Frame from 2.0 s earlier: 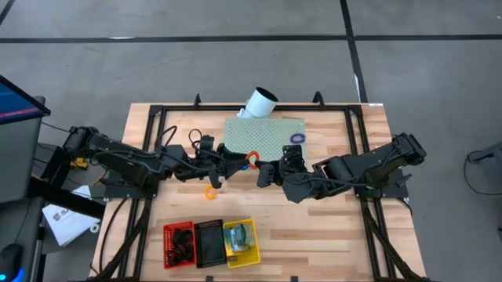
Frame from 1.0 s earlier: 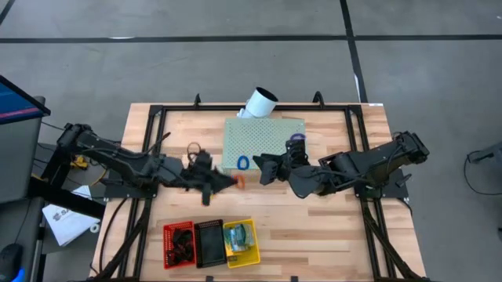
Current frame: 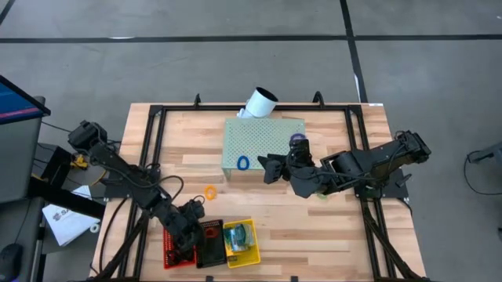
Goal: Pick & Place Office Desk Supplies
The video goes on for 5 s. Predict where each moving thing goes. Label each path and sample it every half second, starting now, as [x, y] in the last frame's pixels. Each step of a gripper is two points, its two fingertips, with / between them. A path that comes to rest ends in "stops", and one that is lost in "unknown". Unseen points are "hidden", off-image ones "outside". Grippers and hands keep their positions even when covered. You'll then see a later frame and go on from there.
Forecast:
yellow-orange spiral hair tie: [210, 193] [210, 193] hidden hidden hidden hidden [208, 232] [215, 243] [217, 248] stops
robot's left gripper: [204, 233]/[205, 239] [209, 199]/[211, 209] [207, 186]/[209, 199] [213, 190]/[215, 199] [213, 194]/[214, 196] [215, 214]/[215, 214] [201, 240]/[201, 240] [210, 240]/[207, 249] [230, 191]/[228, 202] [243, 171]/[243, 181] [244, 166]/[244, 173]
robot's right gripper: [258, 156]/[267, 154] [258, 157]/[267, 155] [259, 157]/[268, 155] [265, 162]/[274, 160] [265, 163]/[275, 161] [265, 163]/[274, 162] [265, 163]/[274, 162] [264, 166]/[273, 165] [265, 168]/[275, 165] stops

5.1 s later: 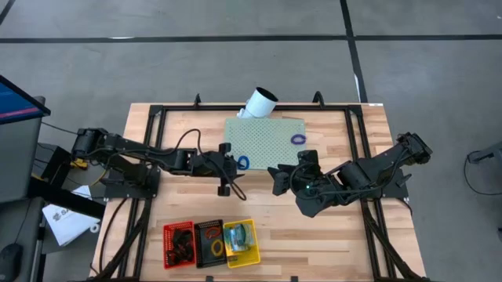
blue spiral hair tie: [243, 163] [246, 162] [239, 167] [214, 198] [185, 234] hidden [216, 240] stops
robot's left gripper: [244, 167]/[244, 174] [246, 165]/[246, 172] [245, 163]/[245, 164] [214, 204]/[214, 204] [180, 247]/[180, 247] [208, 247]/[207, 249] [213, 232]/[209, 242] [215, 203]/[209, 213] [216, 197]/[210, 206] stops
robot's right gripper: [268, 168]/[277, 165] [268, 171]/[277, 168] [269, 173]/[278, 170] [269, 171]/[279, 168] [269, 171]/[278, 168] [268, 171]/[277, 169] [270, 175]/[279, 172] [298, 151]/[309, 152] [307, 132]/[317, 133] [305, 137]/[313, 138] [303, 137]/[309, 137]

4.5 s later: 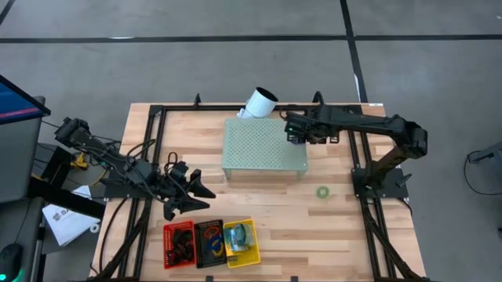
purple spiral hair tie: [298, 139] [298, 139] [298, 139] hidden [258, 174] [251, 176] [244, 179] [239, 180] [237, 180] [233, 197] [214, 238]
robot's left gripper: [215, 197]/[210, 206] [215, 197]/[210, 206] [215, 197]/[210, 206] [215, 198]/[210, 206] [230, 180]/[227, 189] [241, 176]/[239, 184] [239, 165]/[238, 174] [240, 172]/[238, 181] [237, 176]/[237, 177] [232, 187]/[232, 188] [206, 236]/[206, 237]
robot's right gripper: [305, 137]/[313, 138] [303, 137]/[309, 137] [305, 137]/[305, 137] [292, 143]/[292, 143] [261, 173]/[261, 173] [245, 173]/[245, 173] [245, 179]/[245, 179] [245, 180]/[245, 180] [245, 179]/[245, 179] [242, 175]/[249, 173] [240, 173]/[250, 170]

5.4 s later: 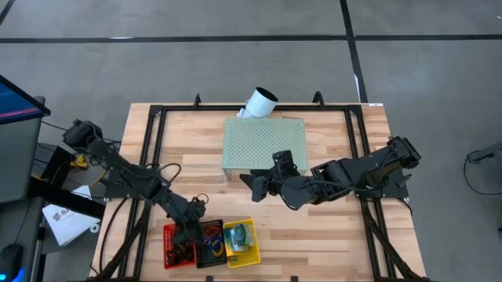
green spiral hair tie: hidden hidden hidden hidden hidden hidden hidden [296, 218] [282, 212] [268, 217] [253, 223]
robot's left gripper: [202, 238]/[202, 240] [210, 233]/[207, 242] [213, 206]/[208, 215] [217, 195]/[211, 204] [222, 198]/[216, 205] [225, 183]/[220, 188] [226, 177]/[222, 182] [225, 185]/[219, 190] [228, 190]/[222, 197] [252, 196]/[241, 205] [248, 212]/[236, 219]
robot's right gripper: [240, 175]/[250, 171] [249, 180]/[260, 176] [298, 201]/[311, 196] [324, 202]/[335, 197] [320, 199]/[326, 192] [319, 200]/[323, 193] [319, 199]/[322, 196] [306, 212]/[306, 212] [279, 208]/[279, 208] [248, 212]/[248, 212] [246, 223]/[246, 223]

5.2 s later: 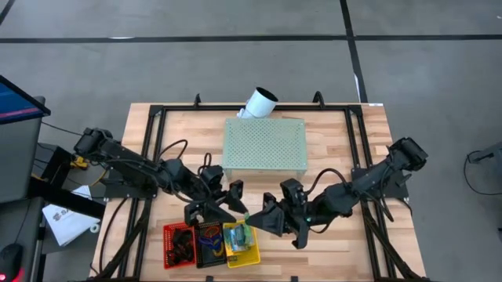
green spiral hair tie: [247, 225] [243, 220] [240, 214] [236, 214] [222, 223] [212, 236] [211, 241] [210, 249] stops
robot's left gripper: [248, 212]/[236, 220] [249, 208]/[238, 216] [249, 207]/[243, 211] [241, 228]/[241, 228] [211, 238]/[210, 238] [210, 234]/[210, 234] [208, 237]/[208, 239] [212, 229]/[208, 242] [187, 175]/[182, 184] [194, 162]/[191, 172] [189, 197]/[185, 204]
robot's right gripper: [245, 221]/[245, 221] [241, 214]/[241, 214] [237, 209]/[237, 209] [239, 205]/[238, 203] [237, 201]/[235, 197] [236, 204]/[235, 200] [236, 201]/[235, 198] [235, 198]/[234, 194] [250, 196]/[250, 191] [257, 183]/[258, 179] [261, 178]/[262, 175]

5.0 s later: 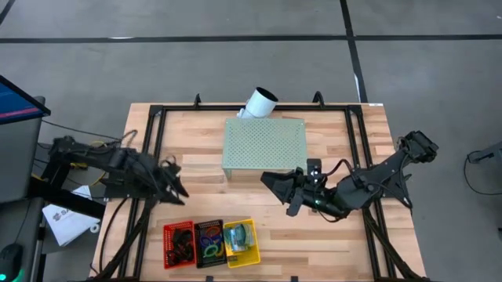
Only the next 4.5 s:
red plastic basket with black items: [179, 244] [179, 244] [177, 244] [176, 237] [200, 209] [224, 182] [237, 150] [238, 123] [245, 125] [242, 122]
robot's left gripper: [189, 197]/[185, 204] [178, 219]/[175, 228] [182, 222]/[181, 225] [174, 220]/[174, 220] [191, 192]/[191, 192] [217, 165]/[217, 165] [225, 138]/[225, 138] [222, 122]/[222, 122] [228, 125]/[228, 125] [227, 124]/[227, 124]
robot's right gripper: [261, 178]/[262, 175] [263, 182]/[265, 178] [264, 187]/[266, 182] [265, 189]/[267, 185] [265, 190]/[267, 185] [266, 194]/[268, 189] [273, 201]/[275, 196] [280, 191]/[284, 186] [288, 187]/[292, 182] [295, 185]/[298, 179]

